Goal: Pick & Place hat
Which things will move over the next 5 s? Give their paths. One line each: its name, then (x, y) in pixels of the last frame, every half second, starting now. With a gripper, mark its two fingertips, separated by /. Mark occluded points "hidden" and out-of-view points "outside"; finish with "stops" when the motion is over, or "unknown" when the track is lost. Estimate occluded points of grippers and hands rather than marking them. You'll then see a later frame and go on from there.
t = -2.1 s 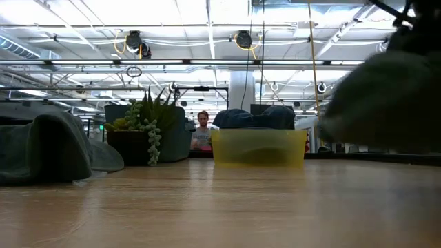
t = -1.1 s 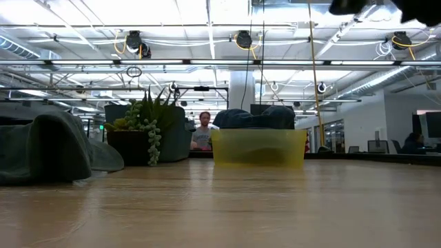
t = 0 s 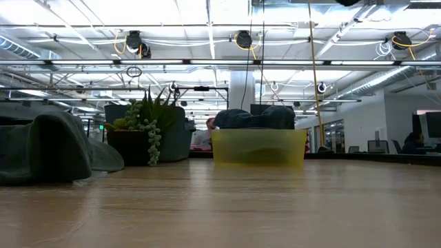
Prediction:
olive green baseball cap: hidden hidden hidden hidden hidden hidden (203, 2) (165, 10) (157, 28) (158, 51) (154, 69)
robot's left gripper: outside outside outside outside outside outside outside outside outside (158, 20)/(158, 19) (151, 46)/(151, 46)

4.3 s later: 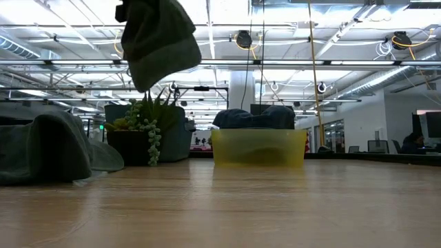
olive green baseball cap: (160, 44) (155, 62) (152, 80) (152, 98) (158, 111) (162, 117) (166, 125) hidden hidden hidden hidden
robot's left gripper: (158, 10)/(158, 9) (154, 33)/(155, 33) (154, 57)/(154, 57) (159, 81)/(159, 81) (166, 99)/(166, 99) (170, 106)/(170, 106) (168, 121)/(168, 122) (168, 130)/(168, 131) (168, 128)/(169, 133) (161, 125)/(160, 133) (172, 96)/(174, 101)

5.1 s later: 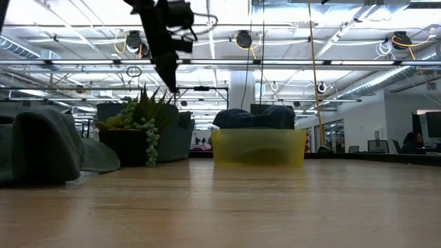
robot's left gripper: (172, 89)/(176, 93) (173, 52)/(181, 48) (168, 20)/(176, 7) outside outside outside outside outside outside outside/(18, 36) (31, 102)/(27, 94)

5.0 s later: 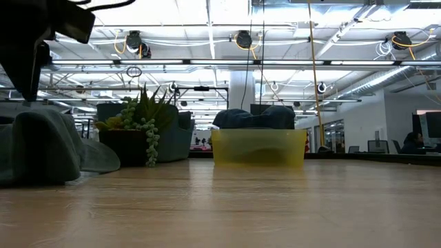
gray-green baseball cap: (48, 149) (48, 149) (48, 149) (50, 117) (53, 77) (72, 41) (109, 23) (150, 17) (178, 18) (195, 18) (196, 19)
robot's left gripper: (31, 102)/(27, 94) (40, 128)/(21, 127) (43, 139)/(28, 142) (41, 150)/(36, 148) (28, 105)/(28, 105) (84, 31)/(84, 31) (125, 21)/(125, 21) (159, 6)/(159, 6) (186, 2)/(186, 2) (202, 3)/(202, 3) (204, 4)/(204, 4)
robot's right gripper: outside outside outside outside outside outside outside outside outside/(242, 4) outside/(242, 3) outside/(238, 2)

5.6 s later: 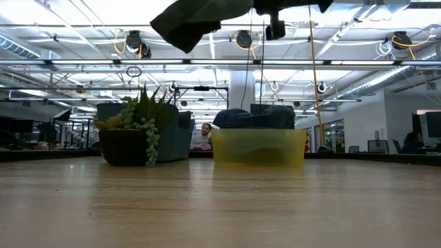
gray-green baseball cap: (198, 20) (202, 18) (204, 15) (203, 15) (205, 17) (202, 14) (203, 14) (195, 17) (172, 24) (149, 31) (146, 52)
robot's left gripper: (204, 2)/(204, 3) outside outside (190, 3)/outside (195, 2)/outside (202, 4)/outside outside outside outside (135, 20)/(135, 19) (135, 43)/(134, 43)

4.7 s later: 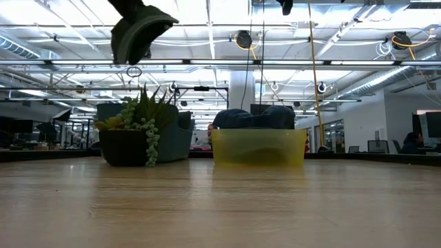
gray-green baseball cap: (140, 34) (150, 65) (157, 86) (158, 101) (158, 116) (162, 125) hidden hidden hidden hidden hidden
robot's left gripper: (131, 23)/(131, 23) (139, 58)/(138, 58) (142, 78)/(141, 78) (141, 87)/(141, 87) (127, 112)/(126, 112) (143, 122)/(142, 122) (145, 128)/(141, 127) (148, 126)/(138, 124) (148, 122)/(134, 122) (169, 99)/(161, 98) (192, 69)/(193, 55)

